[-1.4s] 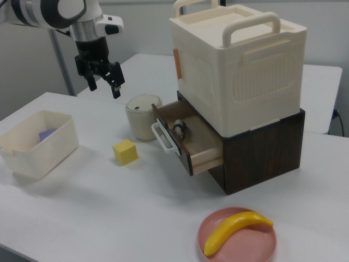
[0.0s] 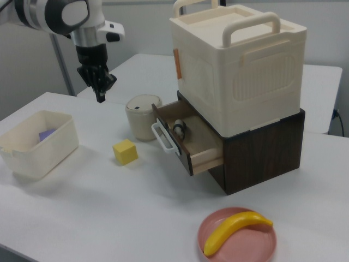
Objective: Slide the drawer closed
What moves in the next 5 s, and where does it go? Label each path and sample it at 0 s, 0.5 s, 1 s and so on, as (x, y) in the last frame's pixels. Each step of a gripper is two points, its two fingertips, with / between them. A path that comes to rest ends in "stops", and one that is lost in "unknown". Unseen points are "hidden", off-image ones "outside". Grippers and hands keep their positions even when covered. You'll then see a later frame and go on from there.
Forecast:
wooden drawer with white handle: (187, 136) (187, 136) (188, 136) (191, 135) (202, 131) (214, 127) (217, 126) stops
gripper: (102, 102)/(101, 102) (116, 124)/(116, 124) (138, 131)/(138, 131) (152, 139)/(152, 139) (166, 133)/(166, 133) (182, 129)/(182, 128) (181, 130)/(181, 130) (137, 119)/(133, 116) (124, 102)/(102, 98) (132, 94)/(109, 90) (123, 99)/(100, 94)

